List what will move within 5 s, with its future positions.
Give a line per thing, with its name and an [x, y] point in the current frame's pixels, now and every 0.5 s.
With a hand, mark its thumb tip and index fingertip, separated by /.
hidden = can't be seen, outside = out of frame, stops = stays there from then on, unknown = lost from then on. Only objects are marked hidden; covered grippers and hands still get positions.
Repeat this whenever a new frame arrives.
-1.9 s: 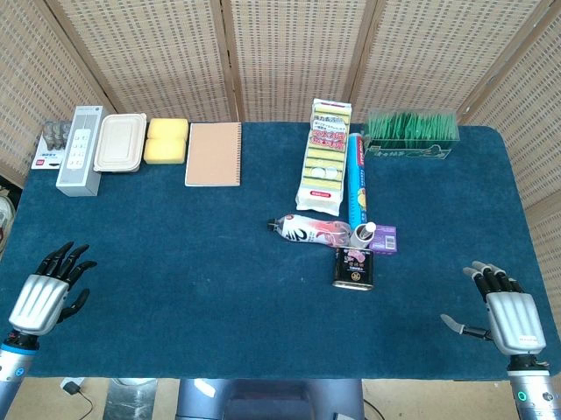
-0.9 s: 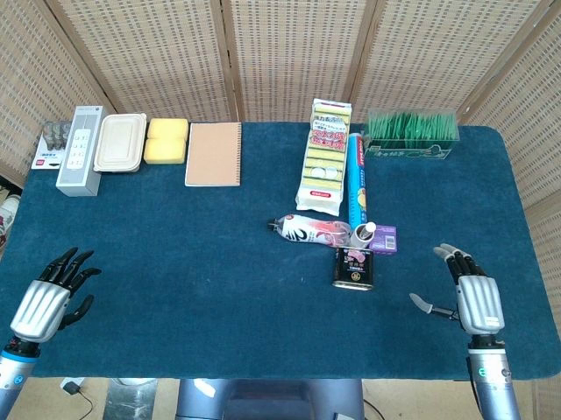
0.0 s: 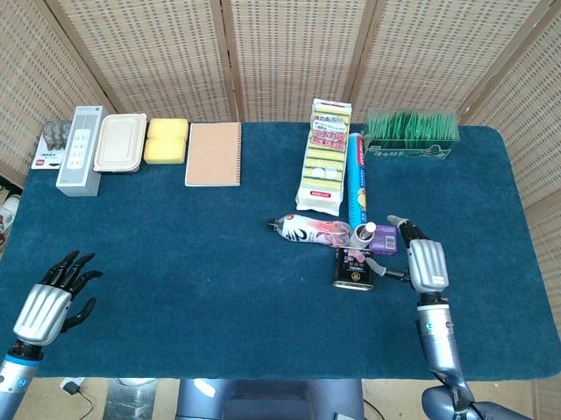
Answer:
clear test tube with white cap: [365, 234] [365, 234] [365, 234] [365, 234] [365, 234] [364, 234] [362, 236] [360, 238] [359, 238] [356, 239] [350, 237]
right hand: [366, 259]/[388, 218] [350, 254]/[371, 212] [345, 249]/[364, 208] [350, 248]/[362, 212] [356, 245]/[362, 217] [357, 243]/[361, 221] [354, 242]/[358, 223] [351, 240]/[355, 225] [349, 239]/[354, 224] [344, 239]/[350, 225] [338, 237]/[345, 222]

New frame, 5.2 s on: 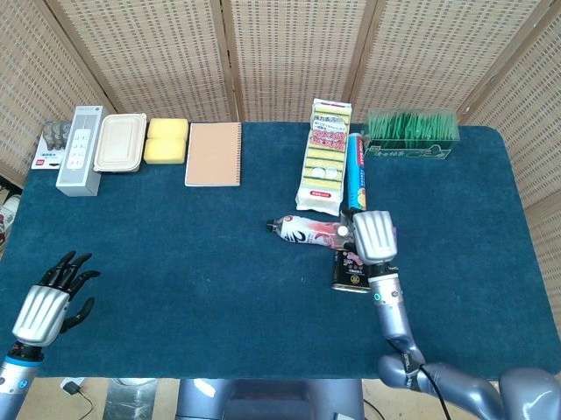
clear test tube with white cap: [348, 235] [345, 229] [344, 224] [344, 221] [348, 214] [348, 216] [341, 220] [351, 227] [351, 232] [358, 238] [352, 250]
right hand: [336, 235]/[343, 220] [335, 229]/[341, 215] [333, 220]/[340, 209] [331, 214]/[338, 204] [334, 203]/[344, 196] [328, 205]/[341, 199] [316, 213]/[327, 208] [324, 223]/[337, 219] [323, 226]/[337, 223] [340, 233]/[348, 229] [336, 246]/[343, 242]

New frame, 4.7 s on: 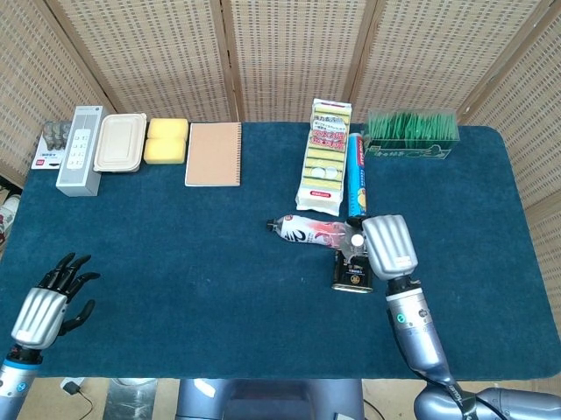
clear test tube with white cap: [358, 245] [348, 254] [344, 260] [337, 264] [335, 268] [337, 264] [334, 277] [330, 271] [328, 244] [334, 217] [348, 204]
left hand: [93, 300]/[100, 276] [94, 303]/[102, 278] [96, 304]/[104, 279] [97, 303]/[105, 279] [99, 304]/[106, 279] [99, 304]/[107, 280] [101, 306]/[108, 281] [103, 308]/[111, 284] stops
right hand: [342, 241]/[348, 237] [332, 250]/[339, 245] [330, 257]/[336, 251] [323, 261]/[328, 254] [319, 266]/[325, 259] [323, 261]/[329, 254] [328, 276]/[326, 267] [326, 270]/[321, 257] [315, 239]/[316, 226] [315, 210]/[320, 197] [330, 196]/[336, 184]

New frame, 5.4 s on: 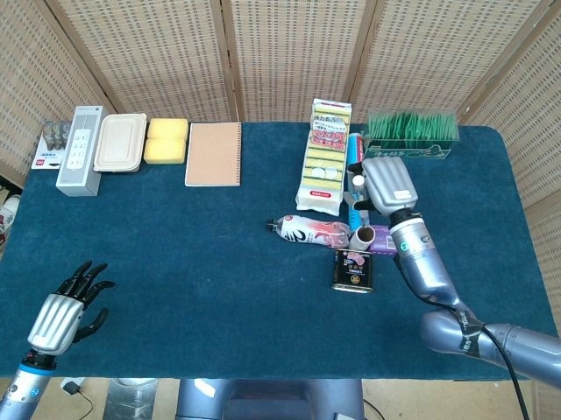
clear test tube with white cap: [362, 202] [370, 205] [367, 210] [361, 214] [363, 213] [371, 211] [372, 212] [369, 217] [363, 220] [361, 221] [362, 225]
right hand: [345, 193]/[351, 184] [353, 196]/[359, 185] [350, 200]/[357, 190] [343, 205]/[350, 195] [346, 204]/[353, 194] [355, 201]/[362, 192] [357, 205]/[364, 197] [353, 211]/[362, 202] [347, 215]/[356, 207] [345, 218]/[354, 209] [346, 221]/[356, 212]

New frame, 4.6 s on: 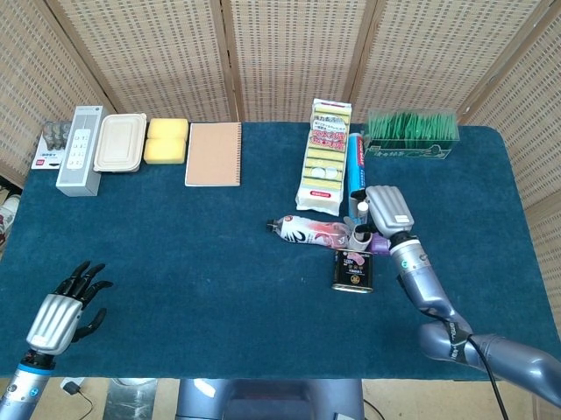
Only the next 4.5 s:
left hand: [105, 309]/[113, 284] [103, 308]/[111, 283] [103, 308]/[111, 283] [103, 308]/[111, 283] [103, 308]/[111, 283] [103, 308]/[111, 283] [103, 309]/[111, 284] [103, 310]/[111, 285] [102, 310]/[110, 286] [92, 312]/[99, 287]
right hand: [345, 218]/[354, 209] [346, 222]/[356, 213] [348, 224]/[357, 216] [349, 226]/[356, 213] [353, 226]/[359, 206] [358, 224]/[362, 199] [368, 221]/[367, 197] [383, 223]/[379, 199] [420, 244]/[417, 216] [446, 276]/[444, 247]

